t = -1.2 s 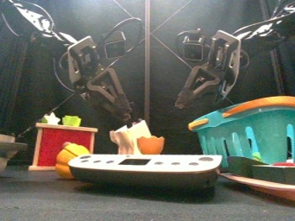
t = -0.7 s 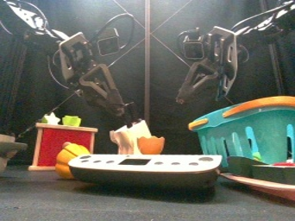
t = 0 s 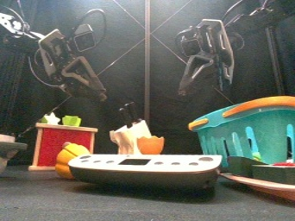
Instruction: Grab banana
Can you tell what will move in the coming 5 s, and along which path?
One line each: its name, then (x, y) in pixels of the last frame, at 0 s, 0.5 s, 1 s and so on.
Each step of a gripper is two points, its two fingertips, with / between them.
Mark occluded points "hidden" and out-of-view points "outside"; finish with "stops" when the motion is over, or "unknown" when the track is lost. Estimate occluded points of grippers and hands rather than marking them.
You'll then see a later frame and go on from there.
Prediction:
left gripper: (106, 97)/(102, 101) (99, 90)/(96, 93) (93, 85)/(90, 88) (88, 86)/(85, 89) (86, 89)/(83, 92) (85, 91)/(82, 94) (84, 92)/(81, 96) (83, 94)/(80, 97) stops
right gripper: (179, 93)/(183, 95) (207, 81)/(213, 81) (224, 74)/(231, 72) outside outside outside outside outside outside outside outside

